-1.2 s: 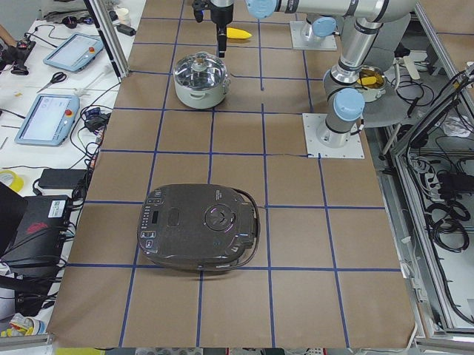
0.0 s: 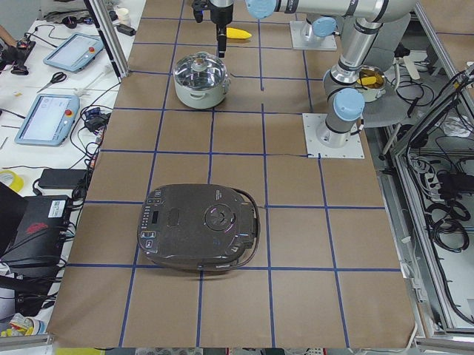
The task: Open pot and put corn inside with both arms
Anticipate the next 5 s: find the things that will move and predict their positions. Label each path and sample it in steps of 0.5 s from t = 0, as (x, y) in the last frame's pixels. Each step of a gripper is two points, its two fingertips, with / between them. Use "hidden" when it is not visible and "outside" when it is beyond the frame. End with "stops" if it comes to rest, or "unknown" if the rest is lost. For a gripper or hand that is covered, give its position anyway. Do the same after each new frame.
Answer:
glass pot lid: (200, 70) (200, 70) (200, 70) (200, 70) (200, 70) (200, 70) (200, 69) (199, 69) (199, 69) (195, 77) (189, 91)
left gripper: (221, 58)/(221, 52) (221, 58)/(221, 52) (217, 59)/(217, 53) (213, 61)/(213, 55) (207, 63)/(207, 57) (200, 66)/(200, 59) (195, 67)/(195, 61) (195, 67)/(195, 61) (195, 66)/(195, 62) (191, 74)/(191, 70) (184, 88)/(185, 84)
right gripper: outside outside outside outside outside outside (233, 32)/(233, 26) (233, 35)/(233, 29) (233, 37)/(233, 31) (228, 37)/(228, 31) (219, 36)/(219, 30)

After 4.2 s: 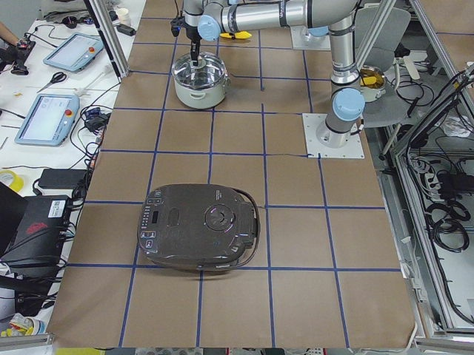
glass pot lid: (199, 69) (192, 83) (186, 97) (192, 126) (198, 140) (202, 146) stops
yellow corn cob: (236, 33) hidden hidden (193, 50) (195, 60) (198, 73) (200, 78) stops
left gripper: (195, 66)/(195, 62) (188, 80)/(188, 76) (181, 95)/(182, 91) (187, 125)/(188, 120) (193, 140)/(194, 134) (197, 146)/(198, 139) (202, 130)/(202, 123) (207, 94)/(207, 87) (212, 58)/(212, 52) (224, 50)/(224, 44) (231, 48)/(231, 43)
right gripper: (233, 38)/(233, 32) (224, 36)/(224, 31) (214, 35)/(214, 30) (198, 50)/(199, 44) (194, 59)/(194, 53) (194, 66)/(195, 59) outside outside outside outside outside

